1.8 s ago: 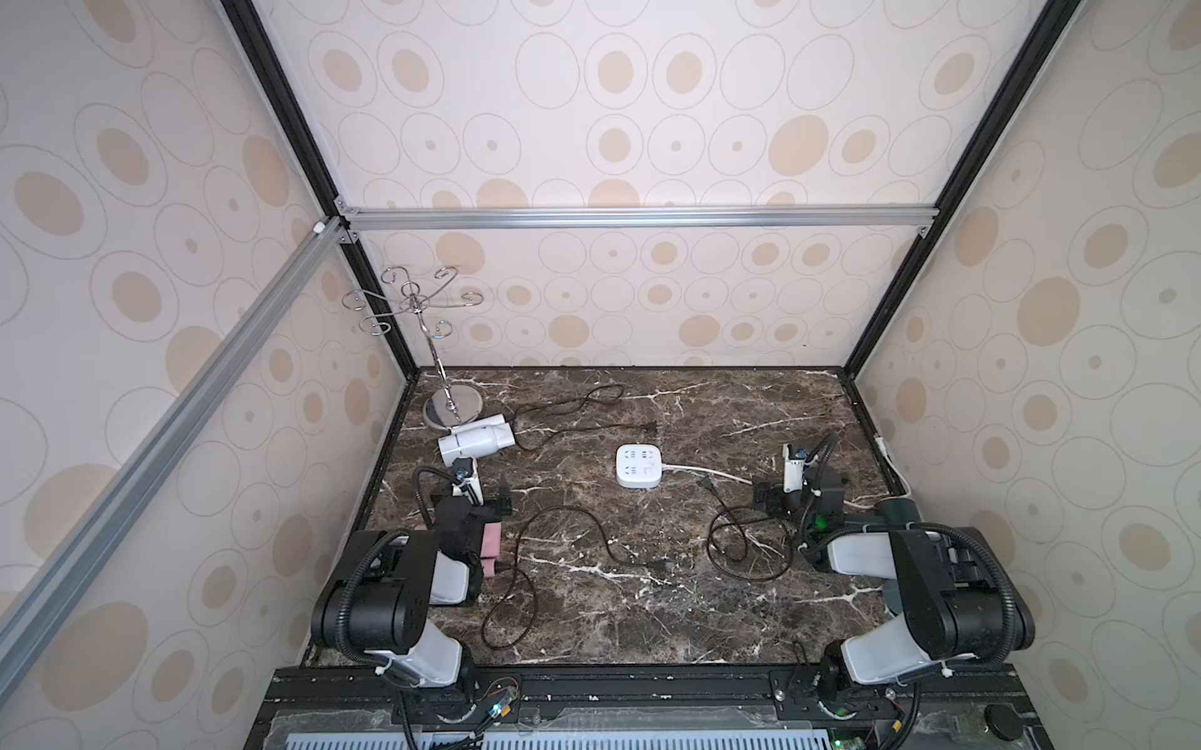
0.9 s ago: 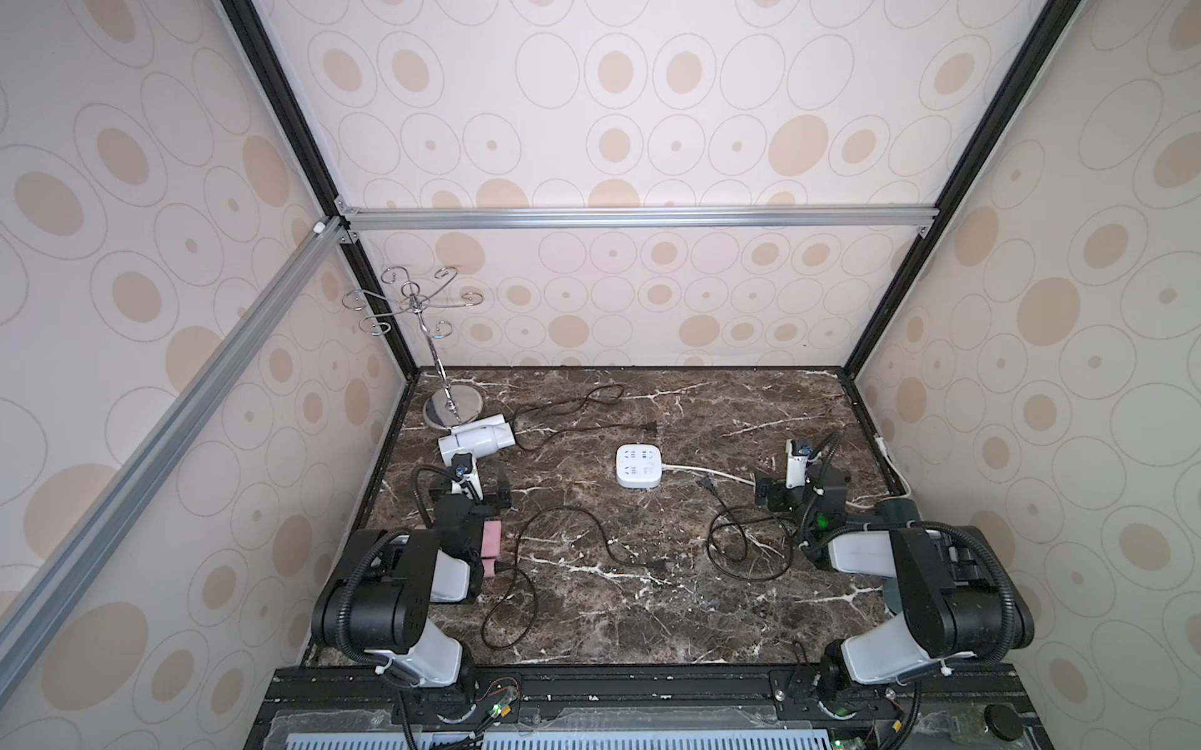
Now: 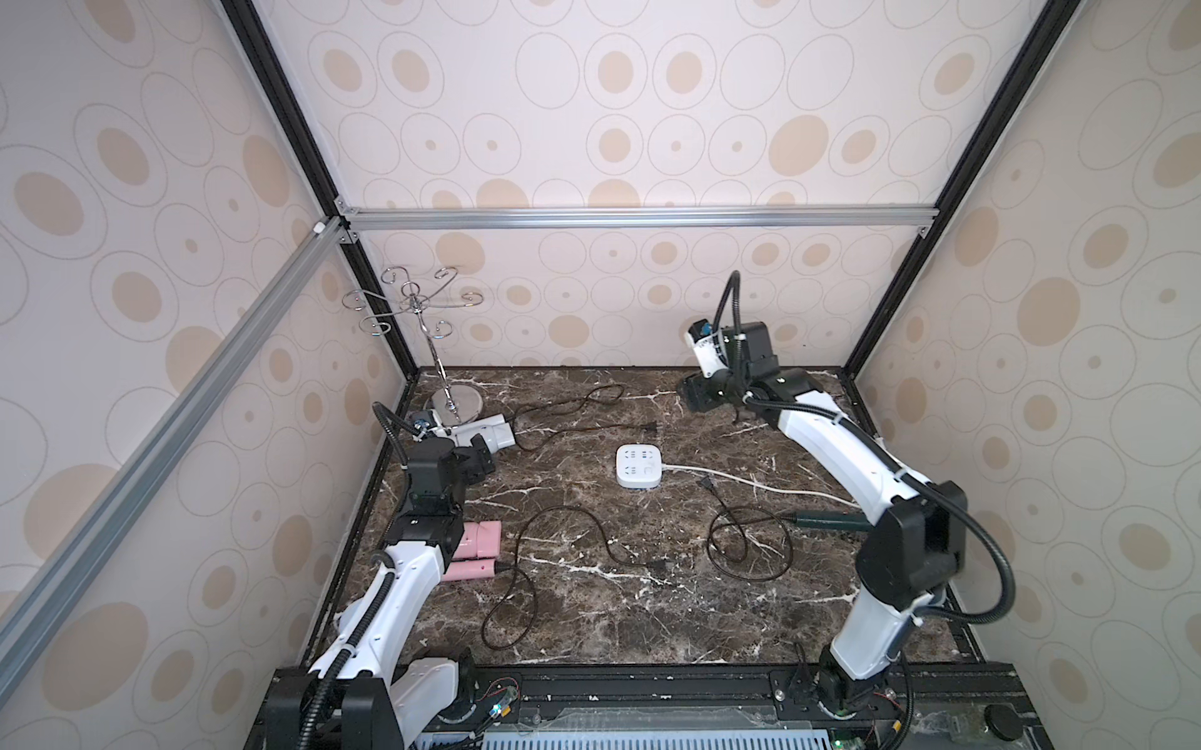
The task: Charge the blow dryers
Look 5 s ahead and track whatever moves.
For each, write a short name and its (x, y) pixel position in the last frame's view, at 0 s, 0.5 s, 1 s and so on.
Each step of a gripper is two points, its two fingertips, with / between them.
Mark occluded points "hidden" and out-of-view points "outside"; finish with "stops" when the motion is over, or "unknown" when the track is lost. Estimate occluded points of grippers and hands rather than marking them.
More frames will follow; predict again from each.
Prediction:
black plug of the white blow dryer: (647, 427) (647, 427) (647, 427) (647, 427) (647, 427) (649, 429) (652, 421) (651, 425) (653, 438) (649, 452) (641, 456)
robot's left gripper: (433, 453)/(479, 437) (458, 451)/(501, 437) (475, 460)/(514, 447) (478, 463)/(516, 448) (478, 461)/(516, 446) (479, 460)/(516, 445) (483, 459)/(519, 443) (537, 431)/(562, 421) (603, 432)/(620, 424) (620, 442)/(634, 434) (634, 429)/(635, 428)
robot's right gripper: (679, 384)/(706, 372) (633, 413)/(648, 399) (632, 426)/(642, 414) (643, 417)/(654, 404) (645, 431)/(657, 415) (649, 430)/(655, 422) (651, 422)/(656, 416) (646, 397)/(652, 390) (648, 437)/(654, 432) (643, 454)/(649, 449) (635, 457)/(640, 452)

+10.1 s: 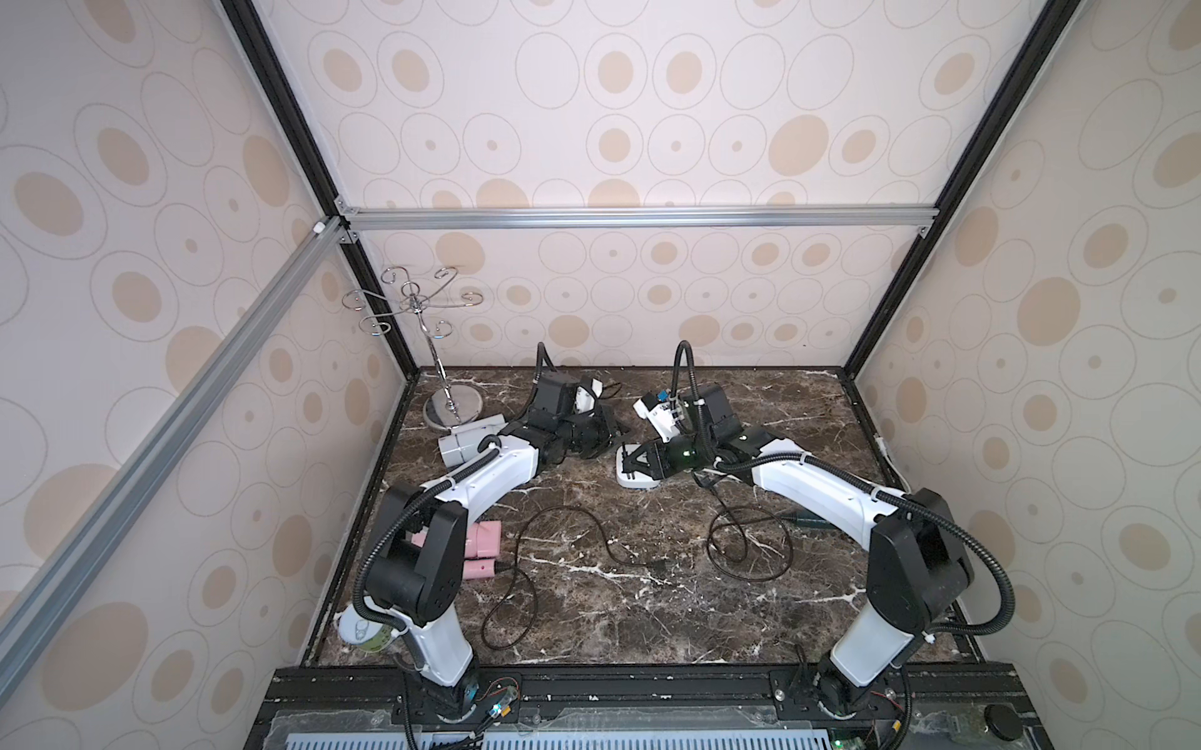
robot's left gripper: (635, 432)/(636, 431) (634, 433)/(635, 433) (633, 435)/(634, 435) (624, 440)/(636, 432) (571, 445)/(587, 435) (560, 462)/(575, 452) (559, 467)/(573, 457) stops
robot's right gripper: (624, 460)/(627, 459) (618, 453)/(626, 451) (618, 463)/(625, 460) (622, 463)/(625, 462) (628, 436)/(632, 435) stops

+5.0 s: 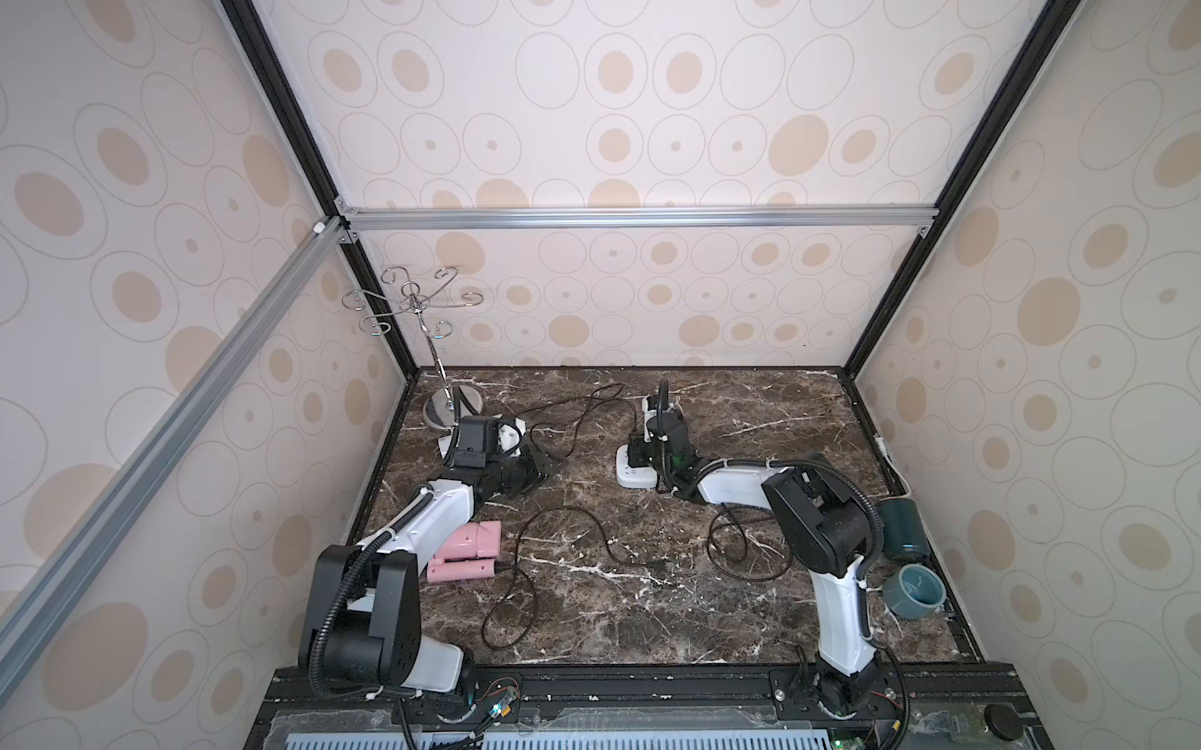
white power strip: (638, 465) (638, 465) (638, 466) (636, 469) (634, 475) (634, 478) (635, 484) stops
robot's right gripper: (633, 433)/(636, 433) (634, 434)/(637, 434) (635, 436)/(639, 436) (634, 438)/(637, 437) (628, 448)/(631, 447) (628, 455)/(631, 454) (627, 465)/(631, 464) (627, 470)/(631, 469) (623, 471)/(629, 471) (616, 466)/(640, 462) (704, 453)/(724, 452)

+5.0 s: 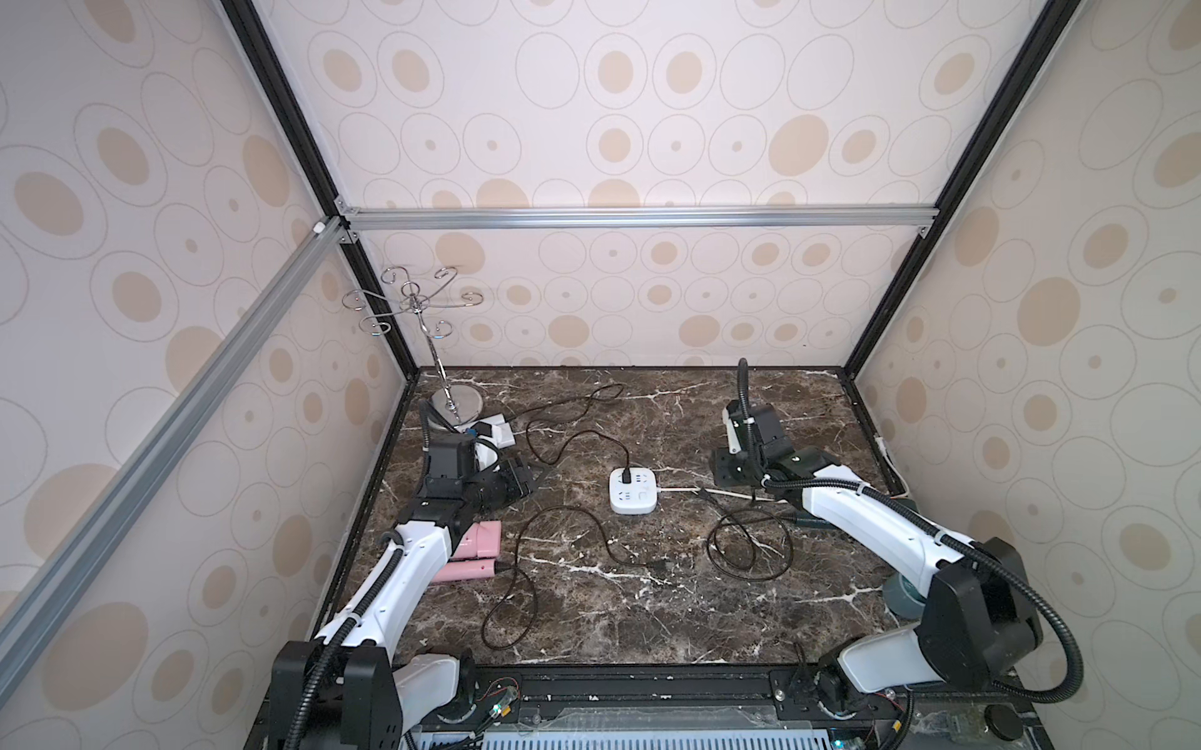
black plug of the dark green blow dryer: (704, 495) (704, 495) (704, 495) (704, 495) (704, 495) (702, 496) (686, 492) (677, 497) stops
robot's left gripper: (530, 478)/(547, 468) (531, 467)/(549, 457) (535, 465)/(552, 455) (534, 465)/(552, 455) (534, 465)/(551, 455) (532, 465)/(549, 455) (572, 452)/(589, 446) (644, 479)/(660, 479) (661, 495)/(675, 495) (669, 500)/(674, 500) (671, 495)/(675, 493)
robot's right gripper: (709, 459)/(728, 458) (700, 499)/(713, 496) (704, 493)/(718, 490) (701, 497)/(714, 494) (702, 504)/(714, 501) (710, 505)/(712, 504) (686, 494)/(689, 492) (679, 516)/(680, 515) (677, 515)/(679, 514) (676, 515)/(677, 514) (679, 509)/(696, 496)

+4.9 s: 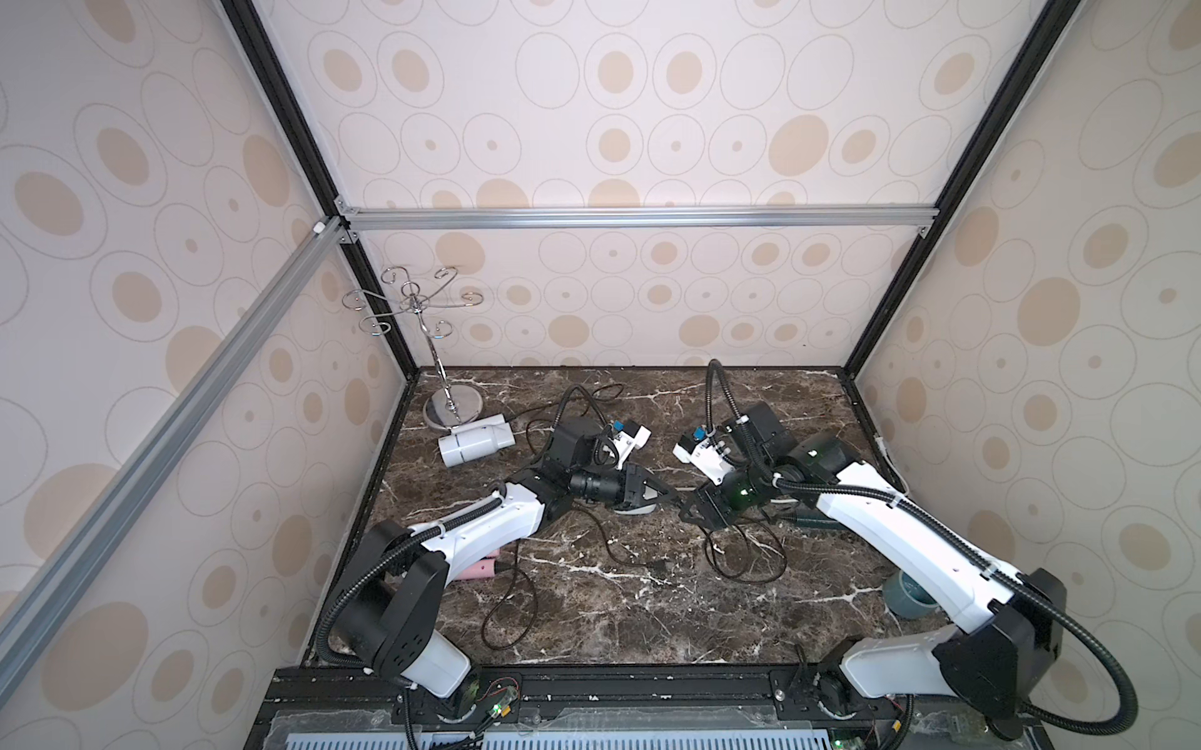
black plug of the dark green blow dryer: (670, 497) (662, 471) (657, 451) (658, 448) (659, 451) (660, 457) (656, 464) (645, 476) stops
robot's left gripper: (671, 497)/(675, 496) (665, 462)/(668, 459) (664, 448)/(666, 445) (661, 449)/(664, 446) (661, 450)/(664, 447) (623, 434)/(638, 425) (563, 451)/(582, 443) (550, 472)/(567, 462) stops
robot's right gripper: (676, 515)/(691, 502) (685, 493)/(698, 494) (660, 460)/(671, 467) (667, 448)/(669, 450) (667, 450)/(669, 451) (682, 448)/(685, 448) (655, 459)/(659, 459) (646, 472)/(650, 471) stops

